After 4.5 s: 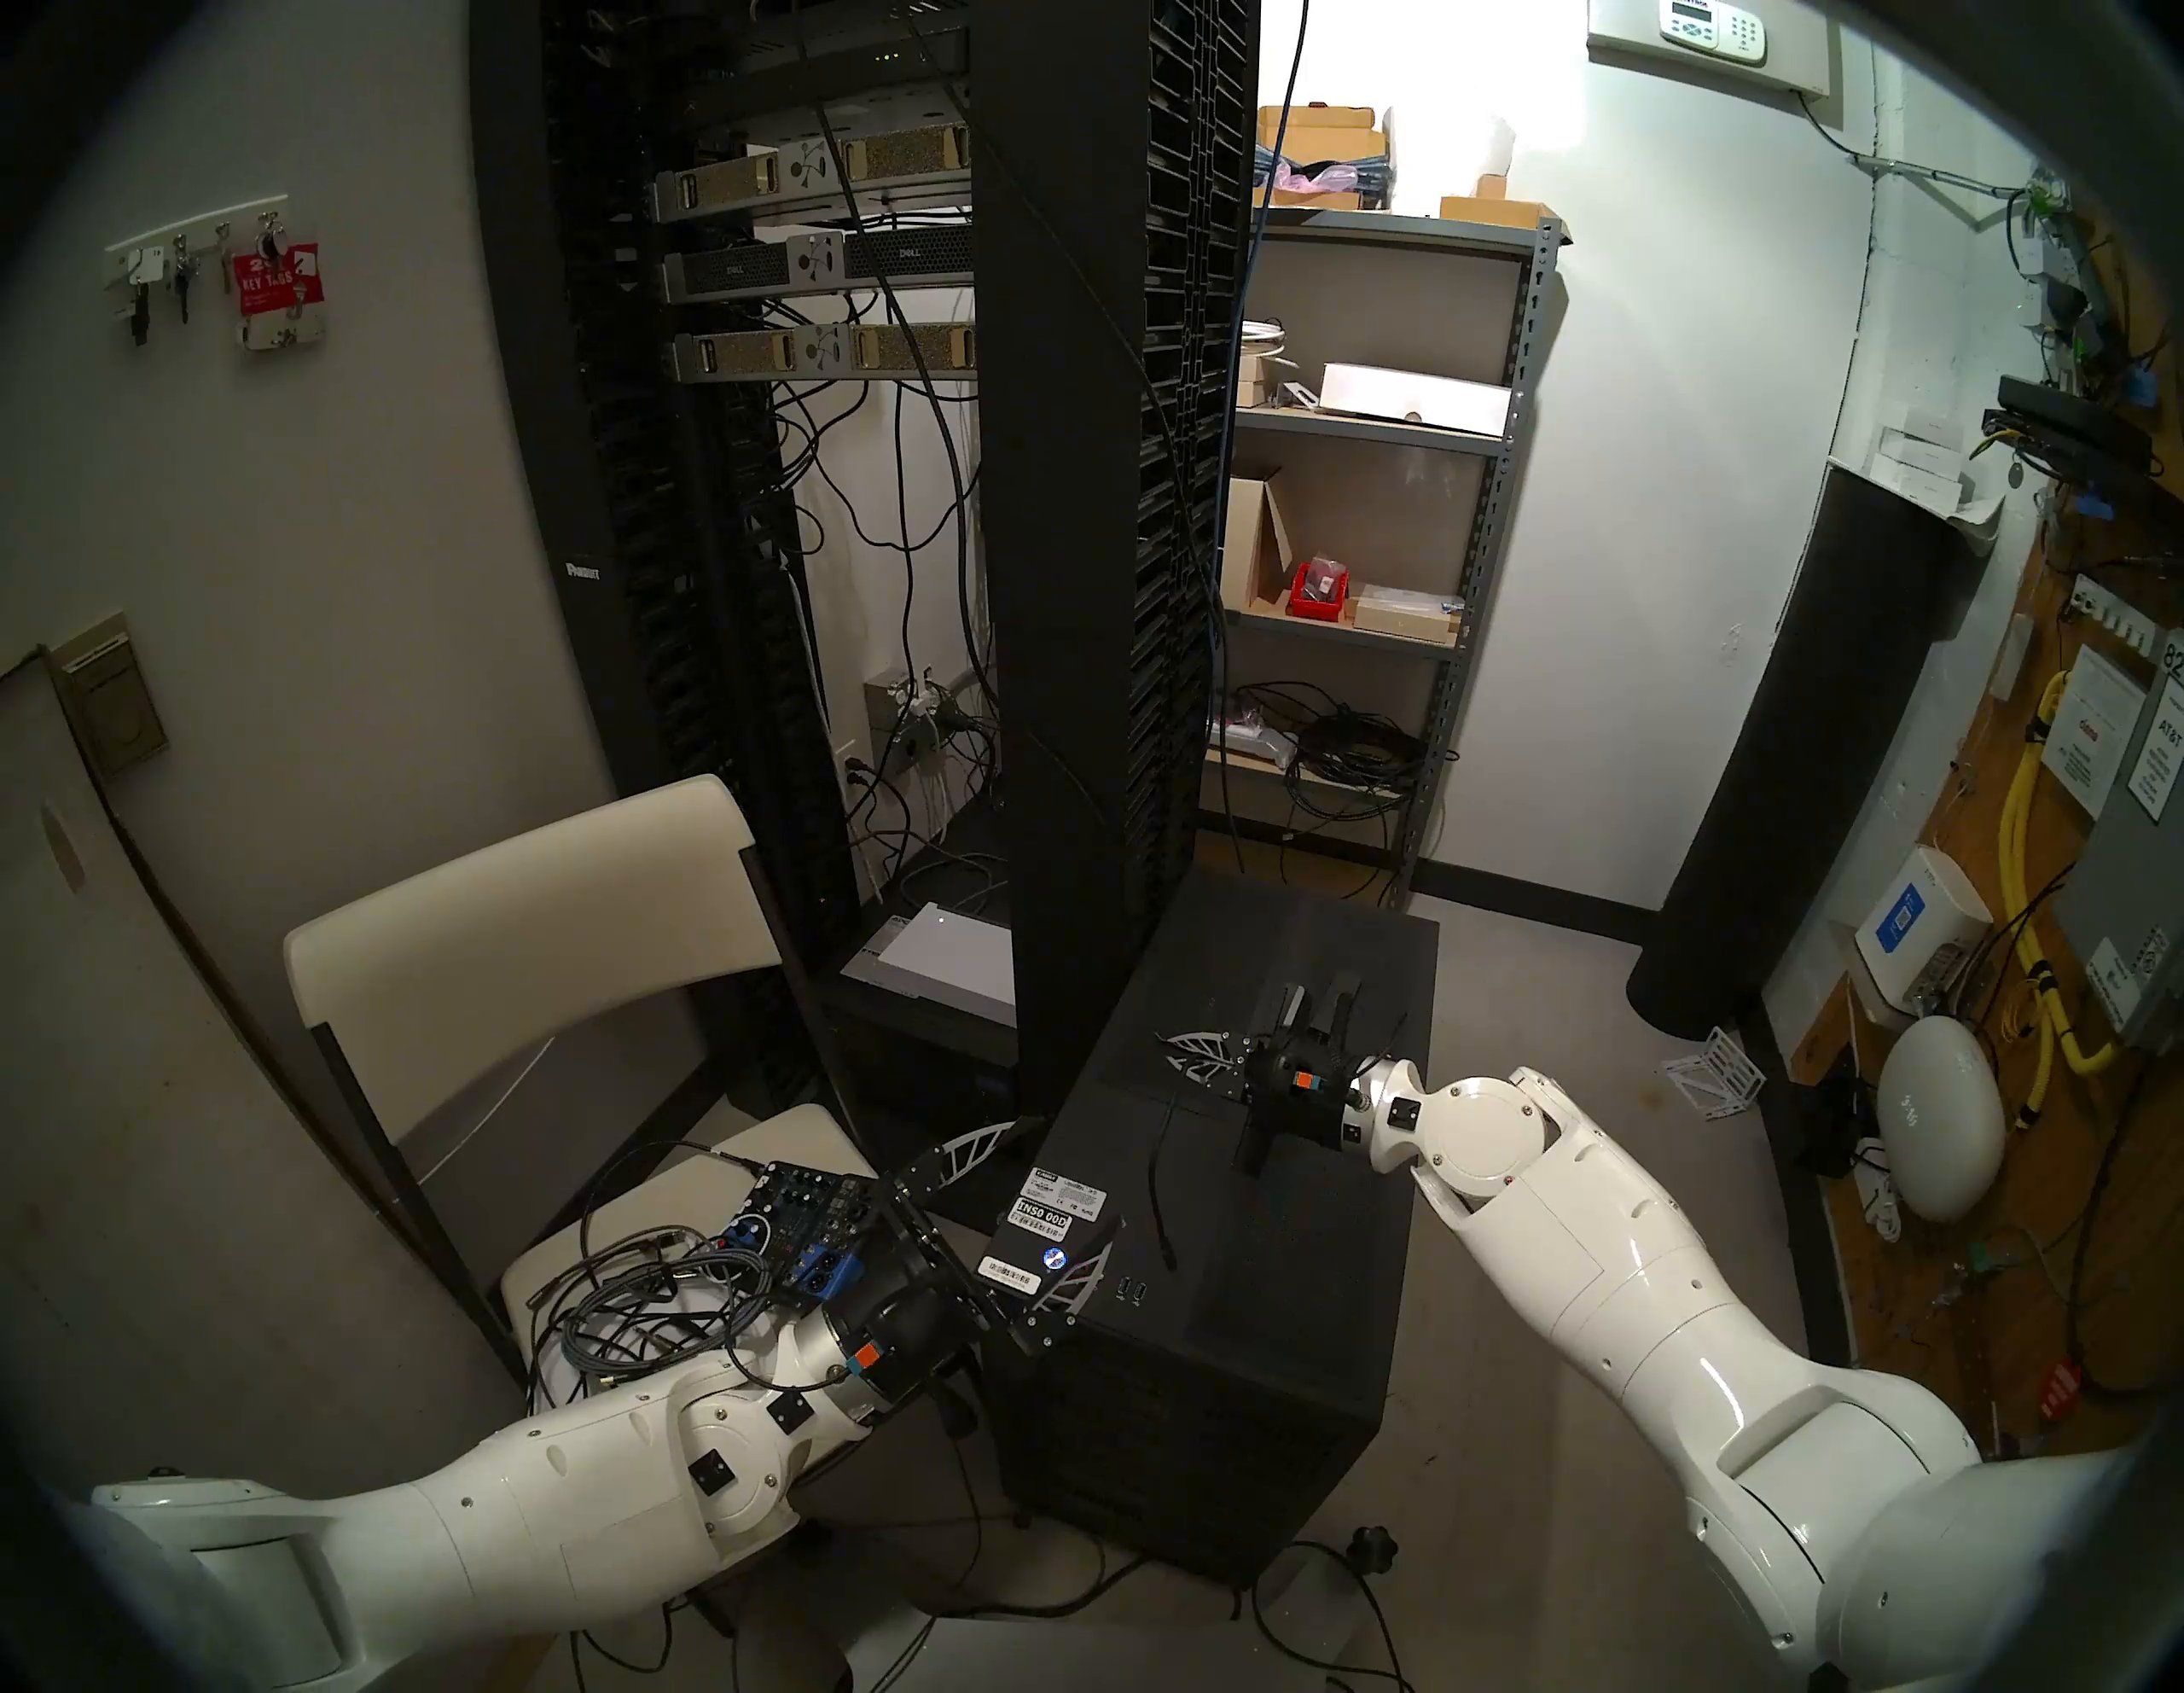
robot's left gripper: (1037, 1120)/(1112, 1213) (1047, 1139)/(1122, 1229) (1054, 1132)/(1129, 1216) (1078, 1165)/(1152, 1244) (1096, 1187)/(1170, 1256) (1136, 1232)/(1168, 1254) (1154, 1256)/(1183, 1270) (1143, 1306)/(1205, 1320) (1109, 1283)/(1172, 1320) (1116, 1268)/(1184, 1310) (1110, 1226)/(1183, 1260)
robot's right gripper: (1162, 1041)/(1161, 1044) (1161, 1041)/(1160, 1044) (1159, 1041)/(1158, 1044) (1153, 1039)/(1152, 1042) (1144, 1034)/(1143, 1037) (1136, 1034)/(1135, 1037) (1132, 1035)/(1131, 1038) (1128, 1031)/(1127, 1034) stops

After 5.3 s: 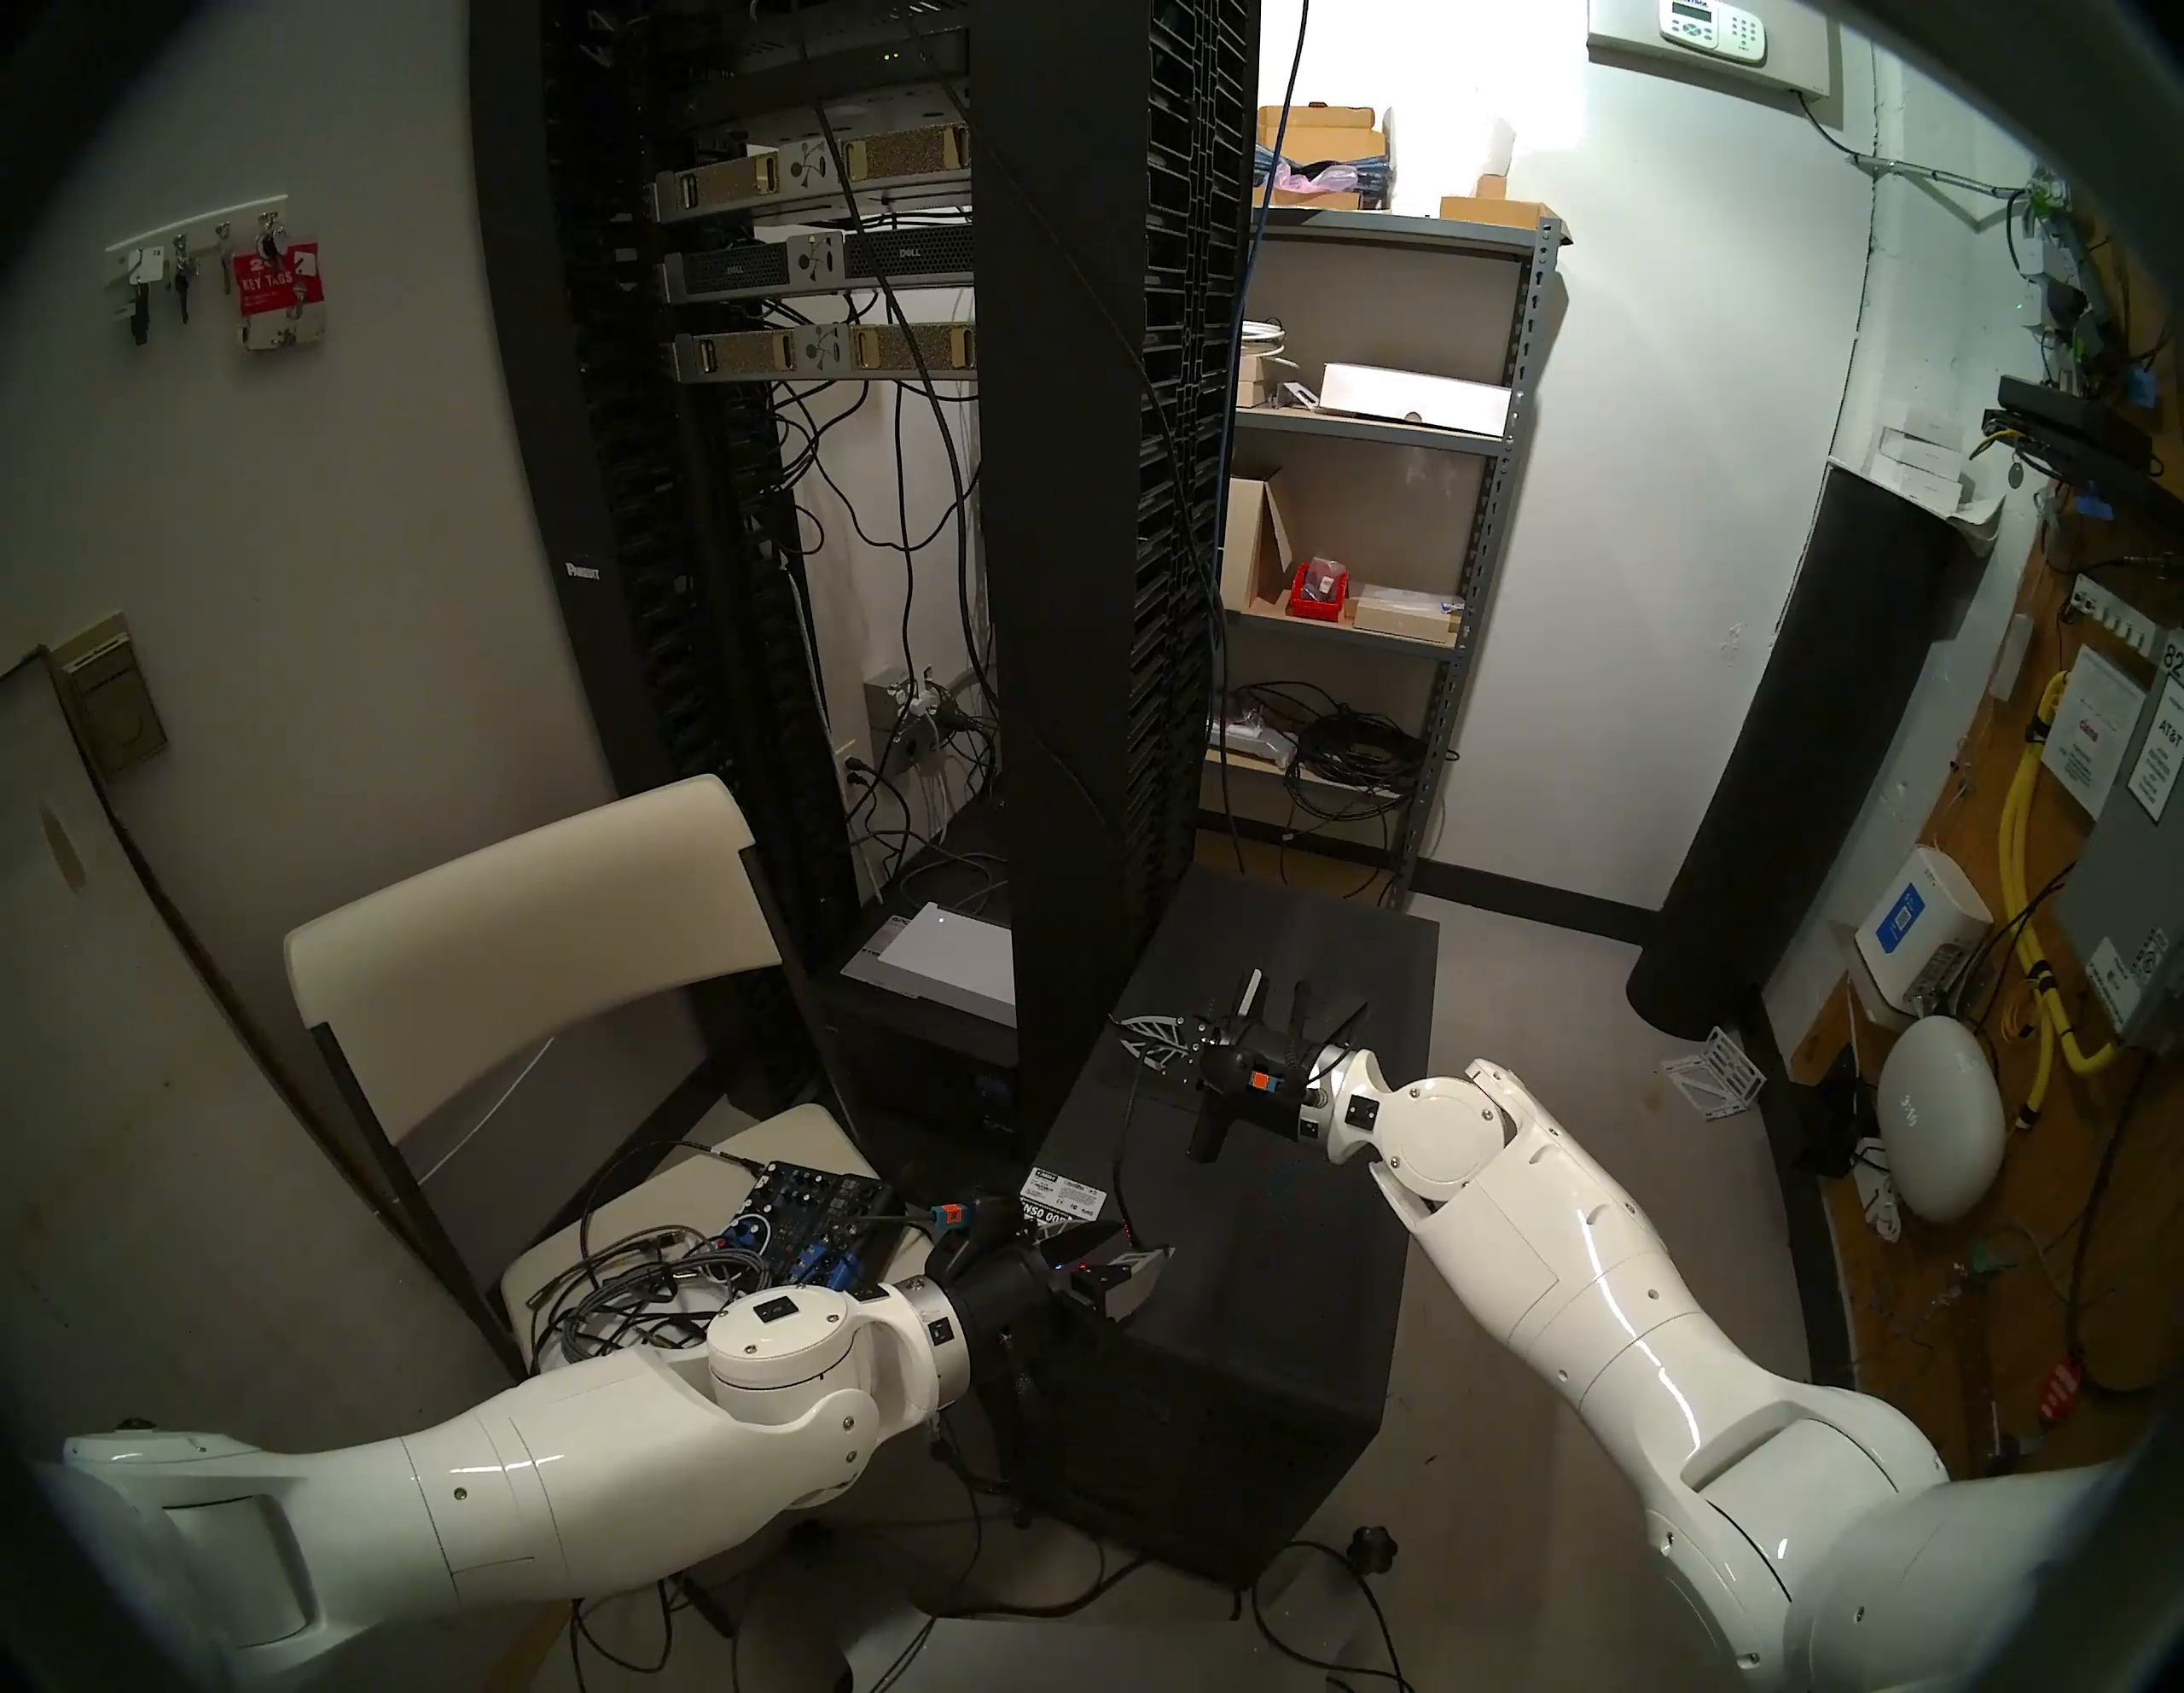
black USB cable with adapter: (1232, 1085) (1232, 1085) (1232, 1085) (1229, 1093) (1232, 1113) (1235, 1123) stops
robot's left gripper: (1104, 1215)/(1177, 1247) (1133, 1223)/(1165, 1236) (1133, 1224)/(1151, 1232) (1144, 1238)/(1149, 1242) (1123, 1257)/(1127, 1261) (1145, 1253)/(1148, 1257) stops
robot's right gripper: (1117, 1022)/(1115, 1025) (1114, 1022)/(1113, 1025) (1111, 1021)/(1109, 1024) (1108, 1025)/(1107, 1029) (1117, 1071)/(1116, 1075) (1129, 1105)/(1128, 1108) (1141, 1126)/(1141, 1129) (1145, 1128)/(1140, 1156) (1144, 1133)/(1138, 1164) (1173, 1160)/(1163, 1217) (1199, 1160)/(1181, 1250)

